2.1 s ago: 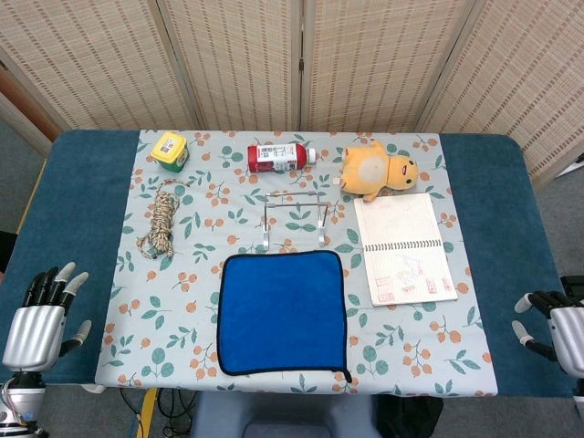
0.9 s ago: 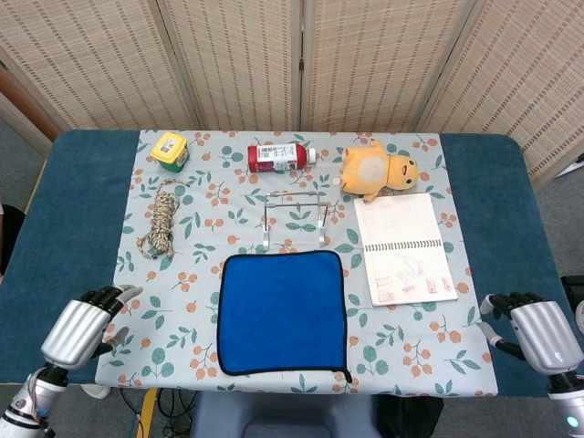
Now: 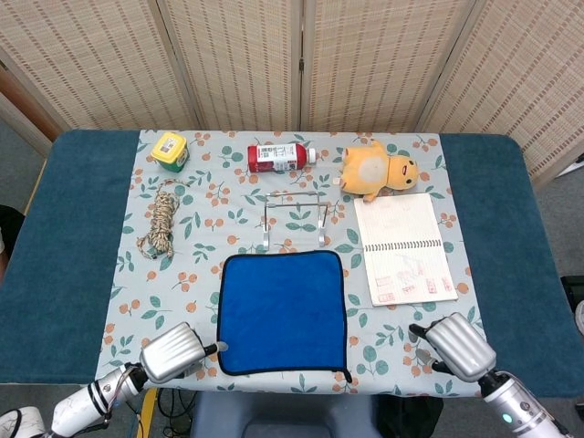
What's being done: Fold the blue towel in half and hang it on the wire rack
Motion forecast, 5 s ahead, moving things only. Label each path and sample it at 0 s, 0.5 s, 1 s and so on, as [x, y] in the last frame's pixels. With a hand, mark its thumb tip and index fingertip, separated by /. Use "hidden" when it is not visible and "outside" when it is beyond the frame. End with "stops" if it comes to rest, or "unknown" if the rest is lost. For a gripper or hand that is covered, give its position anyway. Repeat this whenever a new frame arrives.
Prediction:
left robot hand: [201, 366]/[226, 347] [217, 369]/[240, 355] [220, 368]/[240, 356] [225, 364]/[238, 356] [228, 364]/[239, 357] [231, 365]/[241, 359] [233, 366]/[242, 360] [233, 366]/[242, 360] [233, 366]/[241, 360] [233, 360]/[240, 355] [234, 344]/[241, 339]
right robot hand: [418, 352]/[412, 339] [401, 358]/[393, 346] [397, 359]/[390, 347] [393, 360]/[386, 348] [378, 364]/[369, 353] [359, 367]/[348, 355] [348, 365]/[338, 357] [340, 362]/[333, 356] [336, 358]/[329, 353] [334, 351]/[328, 346] [339, 333]/[335, 326]

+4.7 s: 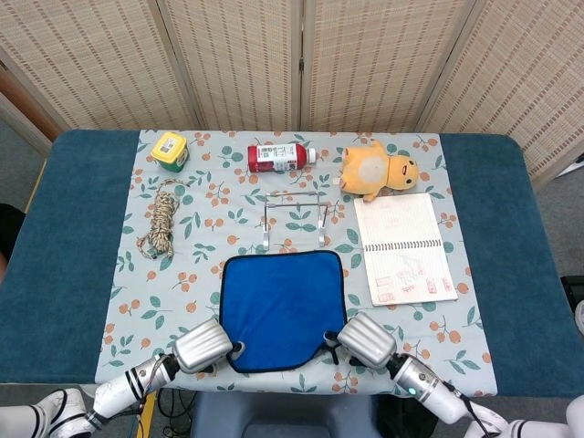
blue and gray towel: [283, 310] [281, 300] [283, 293] [284, 287] [284, 284] stops
left robot hand: [233, 357]/[240, 351] [235, 335]/[241, 330] [233, 312]/[239, 305] [233, 290]/[236, 282] [231, 278]/[234, 269] [230, 268]/[233, 258] [232, 264]/[235, 254] [231, 265]/[237, 248] [223, 268]/[232, 235] [201, 268]/[208, 228] [173, 279]/[180, 238]
right robot hand: [334, 347]/[328, 342] [342, 323]/[339, 316] [343, 305]/[339, 297] [343, 288]/[339, 280] [342, 279]/[337, 271] [340, 271]/[336, 262] [339, 266]/[335, 258] [341, 266]/[335, 254] [347, 268]/[335, 237] [356, 272]/[343, 241] [360, 287]/[345, 266]

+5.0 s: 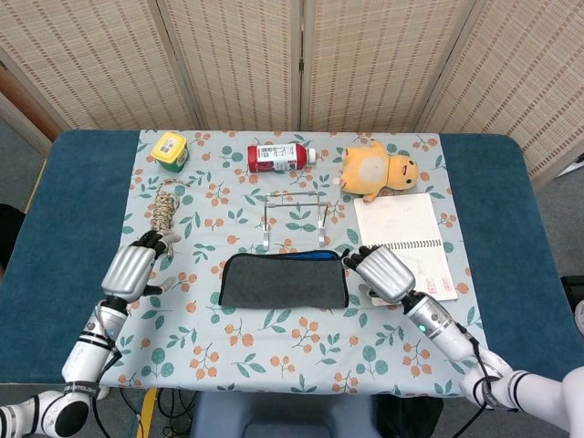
blue and gray towel: [284, 280] [284, 280] [284, 280] [284, 280] [284, 280] [283, 280] [281, 279] [294, 272] [331, 252] [335, 237] [309, 225]
left robot hand: [173, 279]/[180, 238] [169, 287]/[176, 245] [169, 290]/[176, 248] [168, 291]/[175, 250] [169, 293]/[176, 251] [167, 294]/[175, 252] [165, 293]/[173, 251] [162, 289]/[169, 247] [160, 287]/[167, 245] [158, 287]/[165, 245] [153, 288]/[159, 246]
right robot hand: [360, 287]/[345, 266] [346, 288]/[330, 269] [343, 287]/[328, 268] [337, 284]/[322, 268] [335, 284]/[320, 269] [331, 282]/[317, 271] [328, 278]/[316, 269] [333, 266]/[324, 257] [351, 245]/[344, 234] [350, 227]/[342, 214] [324, 207]/[317, 195]

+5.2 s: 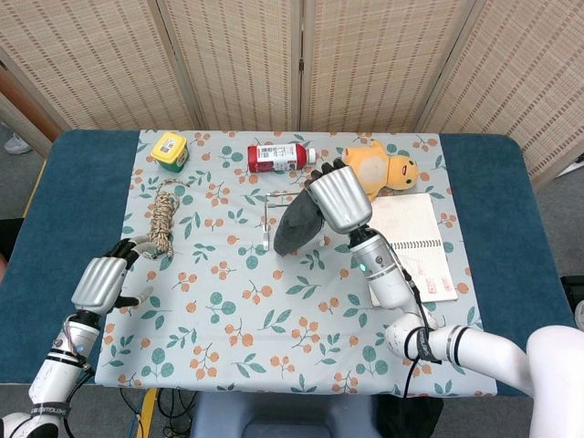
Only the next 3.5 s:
blue and gray towel: [301, 217] [296, 207] [295, 203] [294, 203] [292, 214] [291, 218] stops
left robot hand: [151, 288]/[156, 246] [151, 289]/[157, 247] [152, 291]/[159, 249] [149, 293]/[156, 250] [148, 294]/[154, 251] [143, 290]/[149, 247] [131, 283]/[134, 240] [106, 279]/[105, 236]
right robot hand: [313, 197]/[307, 185] [306, 183]/[300, 169] [299, 175]/[293, 161] [298, 169]/[291, 151] [294, 173]/[289, 143] [305, 178]/[298, 144] [361, 194]/[359, 169] [438, 233]/[443, 218]

